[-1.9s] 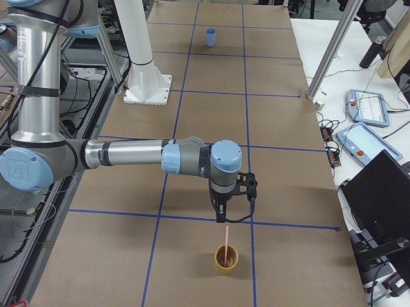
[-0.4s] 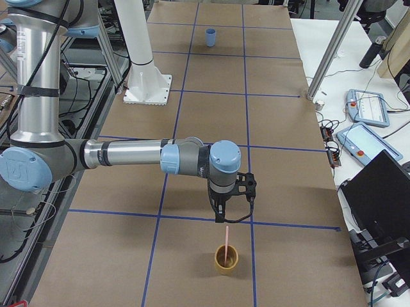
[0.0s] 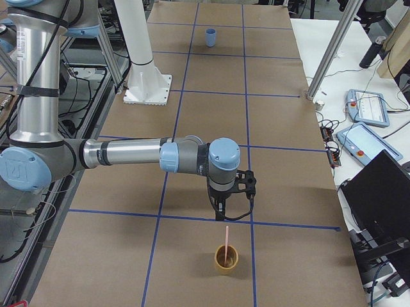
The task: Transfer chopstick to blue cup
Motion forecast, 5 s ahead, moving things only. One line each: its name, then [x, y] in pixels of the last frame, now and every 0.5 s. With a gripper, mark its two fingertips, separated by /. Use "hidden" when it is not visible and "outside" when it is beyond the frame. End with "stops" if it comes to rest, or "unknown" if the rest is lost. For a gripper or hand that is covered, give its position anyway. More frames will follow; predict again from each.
blue cup: [211, 37] [211, 37] [211, 37] [211, 37] [211, 37] [211, 37] [211, 37] [212, 37] [212, 38] [217, 39] [225, 41]
robot's left gripper: outside/[236, 1] outside/[237, 2] [235, 7]/[235, 12] [223, 13]/[223, 17] [217, 21]/[217, 25] [214, 25]/[213, 30] [212, 28]/[212, 32] [213, 29]/[212, 34] [213, 33]/[213, 34] [213, 32]/[213, 33] [216, 30]/[216, 31]

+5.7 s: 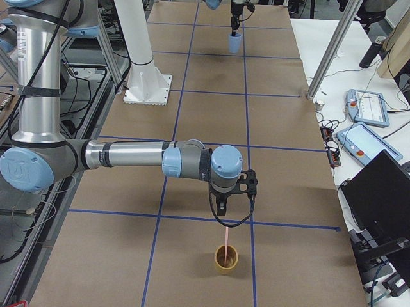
blue cup: [234, 43] [235, 57] [235, 72] [235, 83] stops
robot's left gripper: [232, 37]/[233, 37] [237, 57]/[237, 57] [237, 71]/[238, 71] [233, 76]/[233, 77] [231, 79]/[232, 79] [233, 71]/[236, 77] [234, 46]/[236, 53] [235, 36]/[237, 44] [235, 34]/[238, 41] [235, 32]/[238, 39] [237, 31]/[238, 38]
robot's right gripper: [221, 187]/[221, 210] [220, 187]/[220, 210] [220, 186]/[221, 209] [220, 185]/[221, 209] [219, 186]/[219, 210] [220, 186]/[220, 210] [219, 198]/[220, 223] [219, 215]/[218, 241] [234, 214]/[223, 238] [246, 225]/[226, 243] [251, 238]/[229, 251]

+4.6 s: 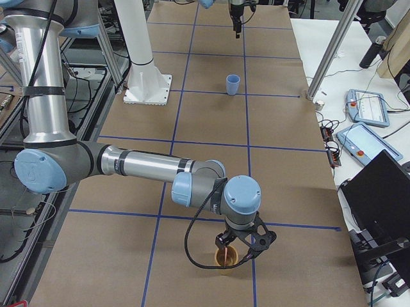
pink chopstick: [226, 247] [226, 247] [226, 247] [226, 247] [229, 246] [232, 245] [233, 245] [230, 246] [232, 237] [247, 197] [262, 157]
yellow-brown cup: [226, 260] [226, 260] [226, 260] [226, 260] [232, 257] [238, 253] [242, 251] [240, 254] stops
robot's left gripper: [235, 32]/[237, 39] [237, 30]/[238, 37] [238, 25]/[238, 33] [238, 24]/[238, 32] [239, 20]/[239, 28] stops
robot's right gripper: [247, 227]/[227, 245] [251, 239]/[228, 251] [251, 234]/[227, 243] [245, 228]/[222, 237] [239, 228]/[216, 237] [234, 230]/[220, 235] [230, 230]/[228, 231] [224, 226]/[222, 227] [223, 226]/[220, 227] [227, 204]/[224, 205] [253, 155]/[250, 157]

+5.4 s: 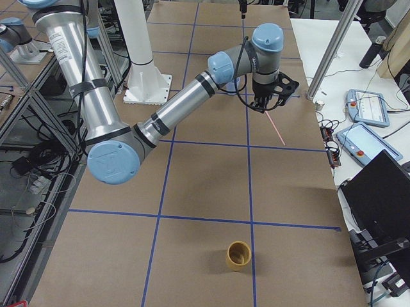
pink chopstick: [274, 126] [265, 93] [255, 70] [245, 65] [235, 61] [230, 63] [229, 69] [229, 72] [229, 75] [229, 75] hidden
robot's left gripper: [241, 13]/[243, 20] [244, 12]/[245, 19] [244, 10]/[244, 17] [243, 4]/[242, 11] stops
robot's right gripper: [263, 112]/[262, 113] [257, 76]/[256, 77] [242, 52]/[241, 54] [228, 44]/[227, 45] [223, 47]/[222, 48] [222, 51]/[221, 52] [222, 57]/[221, 58] [223, 64]/[223, 65] [225, 60]/[221, 67] [232, 52]/[226, 64] [244, 77]/[242, 91]

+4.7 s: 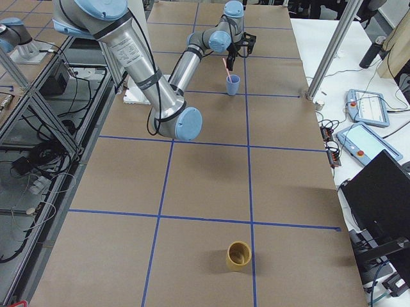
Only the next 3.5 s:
robot's left gripper: [245, 5]/[244, 11] [246, 4]/[245, 10] outside/[246, 3] outside outside stops
robot's right gripper: [235, 58]/[231, 71] [249, 93]/[249, 107] [263, 137]/[266, 154] [260, 172]/[265, 192] [247, 190]/[249, 212] [238, 201]/[238, 223] stops

